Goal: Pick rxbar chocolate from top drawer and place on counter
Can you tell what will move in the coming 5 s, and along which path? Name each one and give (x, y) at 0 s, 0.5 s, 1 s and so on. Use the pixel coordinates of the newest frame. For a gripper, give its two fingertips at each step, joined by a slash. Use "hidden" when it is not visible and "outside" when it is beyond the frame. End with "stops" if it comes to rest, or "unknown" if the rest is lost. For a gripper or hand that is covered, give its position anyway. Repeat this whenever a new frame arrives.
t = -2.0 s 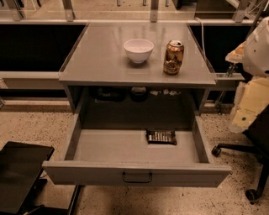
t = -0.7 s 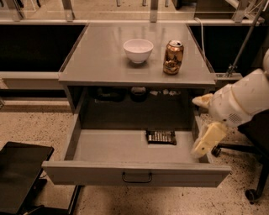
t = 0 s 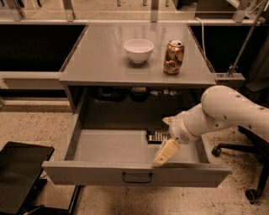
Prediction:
robot gripper with yellow fingers: (156, 164)/(163, 120) (157, 154)/(166, 113) (157, 147)/(168, 108) (156, 142)/(171, 104) (155, 146)/(170, 112) (157, 145)/(171, 112) (158, 144)/(169, 114) (158, 149)/(169, 117) (156, 158)/(168, 123) (155, 157)/(167, 124) (155, 151)/(164, 126)

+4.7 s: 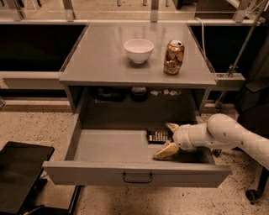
black rxbar chocolate bar: (161, 137) (161, 137) (160, 136) (161, 135) (165, 126) (169, 114) (173, 96) (175, 84) (171, 81) (167, 79) (167, 79)
robot gripper with yellow fingers: (155, 157)/(166, 124) (156, 148)/(163, 127) (156, 140)/(160, 129) (157, 139)/(161, 128) (161, 131)/(165, 119) (165, 119)/(168, 107) (169, 101)/(172, 89) (173, 89)/(174, 77) (168, 86)/(169, 74) (164, 83)/(164, 71) (165, 83)/(164, 71)

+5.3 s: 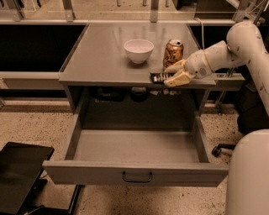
black rxbar chocolate bar: (167, 79) (164, 78) (163, 78) (163, 75) (166, 66) (165, 59) (164, 53) (164, 54) (163, 54) (164, 45) (159, 40)
robot gripper with yellow fingers: (165, 83)/(164, 71) (162, 83)/(162, 71) (161, 82)/(160, 71) (161, 79)/(160, 68) (163, 70)/(162, 59) (162, 64)/(162, 52) (161, 58)/(161, 46) (160, 59)/(160, 47) (159, 60)/(159, 48) (161, 50)/(161, 38) (157, 45)/(157, 32)

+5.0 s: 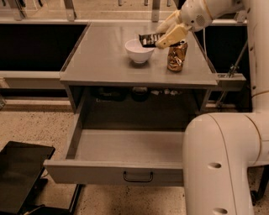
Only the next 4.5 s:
black rxbar chocolate bar: (159, 40) (146, 53) (134, 63) (137, 57) (145, 54) (149, 60) (148, 71) stops
white bowl: (139, 50) (139, 50) (139, 50) (140, 48) (142, 45) stops
robot gripper with yellow fingers: (157, 45)/(157, 32) (144, 58)/(143, 46) (132, 66)/(131, 56) (134, 61)/(134, 52) (141, 58)/(142, 49) (144, 64)/(146, 54) (143, 75)/(145, 64) (143, 75)/(147, 63) (143, 74)/(149, 62) (143, 74)/(150, 62)

